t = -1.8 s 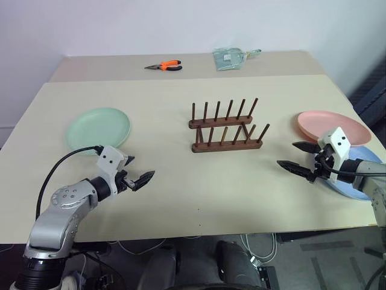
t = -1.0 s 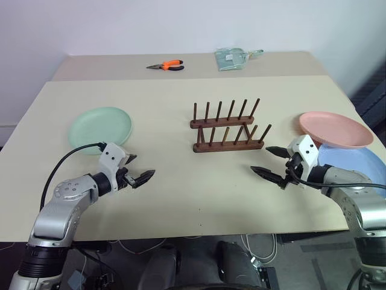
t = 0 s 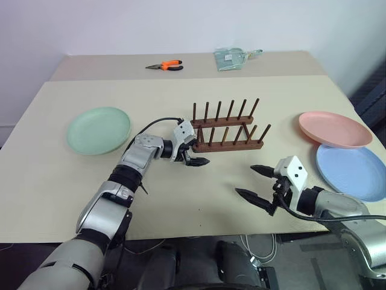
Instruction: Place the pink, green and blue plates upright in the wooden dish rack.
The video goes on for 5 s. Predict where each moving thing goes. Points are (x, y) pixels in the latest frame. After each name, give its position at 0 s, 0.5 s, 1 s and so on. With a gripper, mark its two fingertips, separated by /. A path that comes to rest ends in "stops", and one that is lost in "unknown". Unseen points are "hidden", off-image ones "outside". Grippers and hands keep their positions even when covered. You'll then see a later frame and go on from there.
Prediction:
wooden dish rack: (226, 129) (221, 137) (217, 150) (220, 152) (214, 135) (212, 131) (212, 130) (209, 130) (217, 131) (214, 131) (212, 130)
pink plate: (335, 129) (335, 129) (332, 128) (336, 130) (333, 129) (332, 128) (330, 126) (327, 89) (271, 63) (261, 87) (252, 111)
blue plate: (353, 172) (353, 172) (351, 171) (355, 173) (351, 171) (350, 170) (349, 169) (347, 166) (357, 174) (354, 171) (350, 168)
left gripper: (201, 143)/(210, 161) (191, 155)/(200, 165) (180, 157)/(186, 177) (189, 180)/(193, 192) (189, 161)/(195, 169) (199, 165)/(205, 173) (212, 170)/(218, 180) (204, 164)/(210, 174) (189, 156)/(195, 164) (156, 135)/(170, 137) (122, 115)/(145, 109)
right gripper: (250, 167)/(235, 188) (266, 169)/(250, 190) (266, 181)/(260, 190) (251, 181)/(247, 183) (248, 157)/(245, 159) (300, 144)/(295, 150) (335, 137)/(332, 144) (331, 109)/(329, 112) (265, 83)/(262, 85) (293, 56)/(272, 69) (320, 29)/(282, 53)

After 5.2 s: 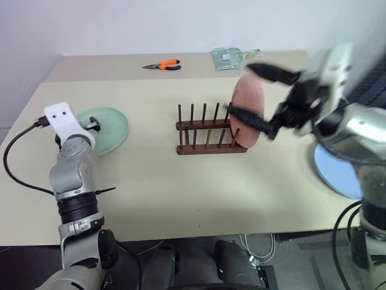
green plate: (96, 132) (105, 127) (147, 68) (191, 59) (198, 66) (206, 72) (212, 87) (217, 103) (223, 110) (220, 110) (216, 109)
blue plate: (350, 168) (359, 174) (359, 174) (350, 168) (349, 167) (348, 167) (348, 167) (351, 168) (357, 171) (352, 169) (356, 130)
left gripper: (68, 128)/(81, 129) (89, 143)/(94, 146) (111, 76)/(115, 73) (150, 65)/(153, 62) (149, 95)/(159, 98) (149, 125)/(165, 134) (160, 145)/(177, 159) (174, 150)/(190, 165) (188, 152)/(203, 170) (202, 159)/(214, 182) (198, 158)/(210, 181)
right gripper: (246, 65)/(225, 106) (210, 124)/(195, 155) (210, 95)/(199, 132) (193, 91)/(191, 108) (200, 88)/(197, 98) (206, 86)/(203, 89) (210, 86)/(207, 87) (240, 87)/(231, 93) (312, 90)/(288, 108) (329, 164)/(320, 174) (338, 132)/(334, 138)

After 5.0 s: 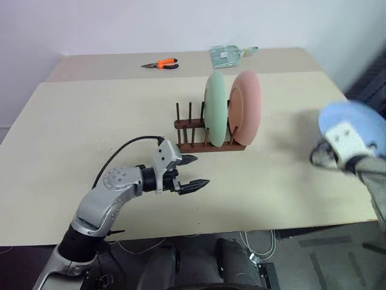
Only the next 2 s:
blue plate: (356, 130) (248, 15) (179, 70) (182, 101) (185, 111)
left gripper: (198, 158)/(210, 181) (156, 147)/(170, 164) (145, 148)/(160, 164) (147, 147)/(163, 164) (152, 150)/(167, 167)
right gripper: (338, 132)/(334, 138) outside (178, 44)/(175, 44) (192, 61)/(185, 65) (253, 21)/(230, 38)

